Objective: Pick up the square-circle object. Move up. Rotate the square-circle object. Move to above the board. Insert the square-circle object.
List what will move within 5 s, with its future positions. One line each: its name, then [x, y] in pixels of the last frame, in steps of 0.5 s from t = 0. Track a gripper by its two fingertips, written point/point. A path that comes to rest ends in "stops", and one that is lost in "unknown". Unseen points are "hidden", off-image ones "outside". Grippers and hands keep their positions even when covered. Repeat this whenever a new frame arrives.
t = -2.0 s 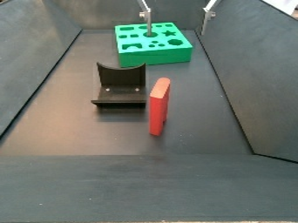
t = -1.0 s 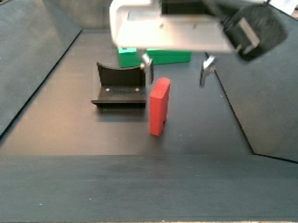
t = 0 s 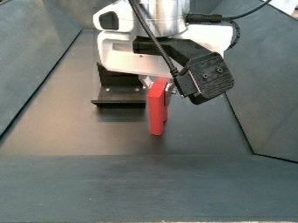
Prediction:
red two-pronged square-circle block: [158, 106] [158, 106] [157, 103] [157, 88] [173, 56] [189, 26] [195, 5] [196, 11] [196, 20] [194, 38] [190, 59]
gripper: [151, 100]/[168, 103] [151, 100]/[169, 103] [150, 100]/[167, 103] [149, 81]/[168, 84] [164, 53]/[183, 55] [182, 12]/[201, 14] outside outside [186, 7]/[205, 7] [182, 38]/[199, 38] [179, 58]/[195, 58]

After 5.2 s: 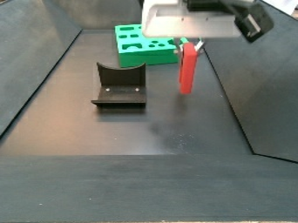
red two-pronged square-circle block: [188, 68] [187, 74] [186, 77] [186, 77] [186, 77] [186, 77] [186, 77] [186, 77] [186, 77] [186, 77] [193, 64]
gripper: [178, 66]/[193, 65] [167, 74]/[200, 73] [168, 55]/[203, 56] [170, 43]/[208, 46] [172, 42]/[207, 50] [175, 40]/[205, 53] [180, 39]/[200, 54] [185, 38]/[194, 55] [185, 49]/[191, 67] [184, 69]/[187, 80] [189, 62]/[193, 70]

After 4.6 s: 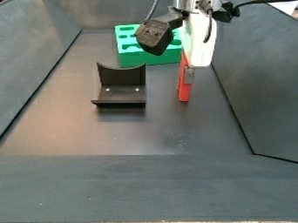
red two-pronged square-circle block: [186, 76] [194, 61] [202, 43] [210, 19] [216, 3] hidden hidden hidden hidden hidden hidden
gripper: [184, 70]/[186, 78] [191, 58]/[194, 66] [198, 37]/[203, 44] [206, 11]/[212, 16] outside outside outside outside outside outside outside

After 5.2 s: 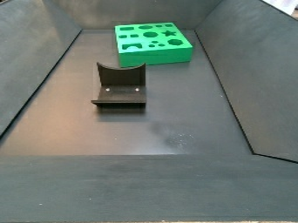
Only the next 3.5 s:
red two-pronged square-circle block: hidden [167, 0] [168, 0] [168, 3] [167, 9] [163, 13] [166, 18] [169, 23]
gripper: outside outside outside outside [162, 7]/[172, 7] [157, 9]/[166, 9] [163, 13]/[172, 13] [163, 22]/[172, 22]

